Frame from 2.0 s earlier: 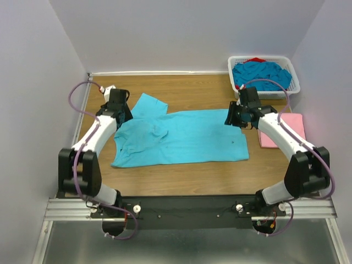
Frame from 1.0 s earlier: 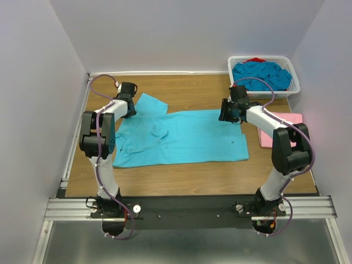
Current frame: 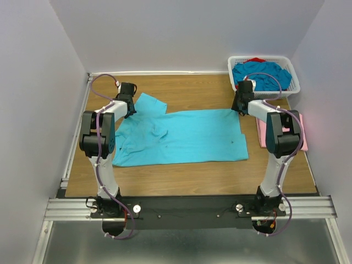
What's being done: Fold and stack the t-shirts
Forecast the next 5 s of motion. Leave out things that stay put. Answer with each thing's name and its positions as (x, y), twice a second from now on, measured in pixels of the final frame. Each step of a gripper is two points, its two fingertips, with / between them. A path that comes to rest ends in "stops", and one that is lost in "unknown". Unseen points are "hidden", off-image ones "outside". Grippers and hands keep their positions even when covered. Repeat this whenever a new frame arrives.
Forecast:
turquoise t-shirt: (177, 136) (177, 136) (177, 136) (178, 135) (178, 136) (179, 139) (179, 141) stops
robot's left gripper: (127, 114)/(127, 114) (127, 114)/(127, 114) (126, 114)/(126, 114) (128, 109)/(128, 109) (126, 115)/(126, 115) (125, 123)/(125, 123) (124, 124)/(124, 124) (124, 134)/(124, 134) (114, 123)/(128, 119) (135, 113)/(144, 112) (142, 116)/(143, 116)
robot's right gripper: (235, 107)/(239, 109) (234, 108)/(237, 109) (236, 109)/(236, 109) (243, 107)/(243, 107) (245, 113)/(245, 113) (250, 121)/(250, 121) (251, 123)/(251, 123) (249, 128)/(249, 128) (242, 125)/(251, 130) (235, 126)/(245, 130) (233, 133)/(244, 136)

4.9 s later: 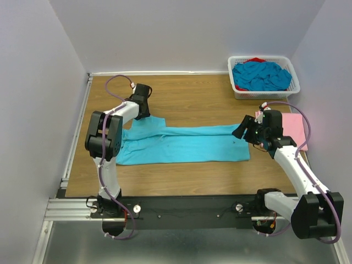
robot's left gripper: (139, 117)/(144, 116) (142, 118)/(142, 118) (142, 129)/(142, 129) (146, 153)/(146, 153) (144, 160)/(148, 159) (127, 147)/(142, 141) (119, 145)/(128, 140) (123, 143)/(125, 142) stops
robot's right gripper: (233, 133)/(244, 136) (234, 132)/(244, 135) (233, 132)/(243, 135) (233, 134)/(243, 138) (231, 136)/(241, 140) (237, 133)/(246, 138) (247, 129)/(254, 135) (246, 132)/(251, 136) (245, 136)/(248, 139) (246, 137)/(246, 137) (247, 134)/(247, 134)

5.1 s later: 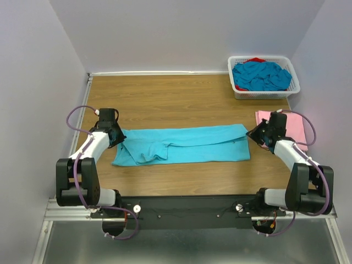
turquoise t-shirt: (182, 145) (182, 145) (181, 146) (181, 146) (181, 145) (181, 145) (183, 145) (187, 143) (191, 142) stops
robot's left gripper: (122, 140)/(122, 140) (121, 142)/(121, 142) (119, 139)/(119, 139) (118, 139)/(118, 139) (116, 141)/(116, 141) (114, 141)/(118, 139) (110, 128)/(124, 122) (118, 134)/(132, 129) (143, 146)/(155, 144) (147, 151)/(159, 147) (149, 152)/(160, 148)
robot's right gripper: (247, 133)/(247, 133) (246, 141)/(246, 141) (245, 137)/(249, 141) (238, 125)/(241, 128) (237, 129)/(239, 132) (237, 127)/(240, 130) (219, 132)/(222, 135) (230, 131)/(233, 133) (204, 136)/(207, 138) (184, 154)/(187, 156) (179, 151)/(182, 153)

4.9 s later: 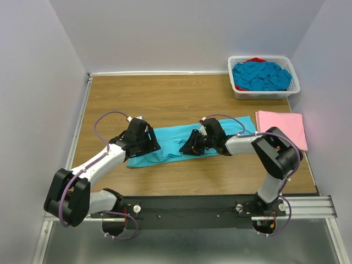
robot's left gripper: (149, 151)/(160, 148) (150, 153)/(160, 150) (150, 154)/(158, 151) (153, 154)/(157, 153) (153, 153)/(153, 153) (148, 145)/(148, 145) (144, 143)/(144, 143) (141, 143)/(141, 143) (139, 143)/(139, 143) (130, 142)/(143, 138) (138, 157)/(144, 155)
robot's right gripper: (180, 151)/(183, 153) (179, 153)/(180, 154) (180, 154)/(180, 154) (180, 154)/(180, 154) (179, 149)/(179, 149) (176, 139)/(176, 139) (176, 142)/(177, 142) (172, 135)/(175, 135) (176, 128)/(180, 128) (196, 133)/(201, 133) (205, 141)/(210, 141)

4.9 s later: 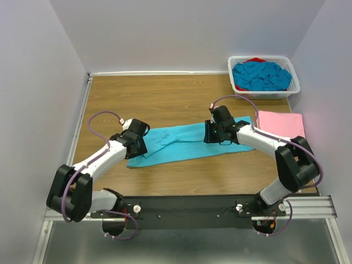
turquoise t-shirt: (191, 142) (189, 140) (186, 137) (186, 133) (187, 129) (210, 121) (211, 120) (208, 120) (199, 122) (194, 123) (194, 123)
robot's left gripper: (137, 154)/(143, 152) (136, 143)/(141, 141) (124, 111)/(136, 108) (104, 119)/(120, 111) (108, 122)/(125, 116) (109, 121)/(127, 115) (109, 116)/(127, 111) (115, 116)/(133, 112) (127, 123)/(144, 120) (152, 147)/(168, 146) (159, 159)/(175, 159)
robot's right gripper: (205, 140)/(210, 140) (205, 149)/(210, 148) (184, 150)/(189, 149) (150, 126)/(154, 125) (152, 112)/(156, 111) (180, 95)/(186, 96) (203, 136)/(207, 136) (195, 160)/(199, 160) (169, 161)/(174, 160) (205, 169)/(213, 168) (210, 167)/(216, 168)

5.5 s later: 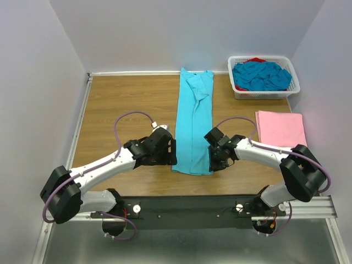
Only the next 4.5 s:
turquoise t-shirt: (194, 123) (194, 123) (195, 123) (195, 124) (196, 128) (196, 134) (196, 118) (195, 113) stops
robot's left gripper: (161, 162)/(176, 162) (164, 166)/(179, 167) (167, 168)/(176, 169) (172, 170)/(176, 171) (175, 172)/(175, 172) (174, 180)/(174, 180) (179, 124)/(179, 124) (176, 110)/(176, 110) (176, 110)/(177, 110) (172, 113)/(176, 113)
robot's right gripper: (210, 170)/(213, 170) (212, 171)/(212, 171) (213, 171)/(213, 171) (213, 172)/(213, 172) (213, 175)/(213, 175) (216, 184)/(216, 184) (219, 133)/(219, 133) (216, 115)/(216, 115) (215, 117)/(215, 117) (211, 113)/(213, 113)

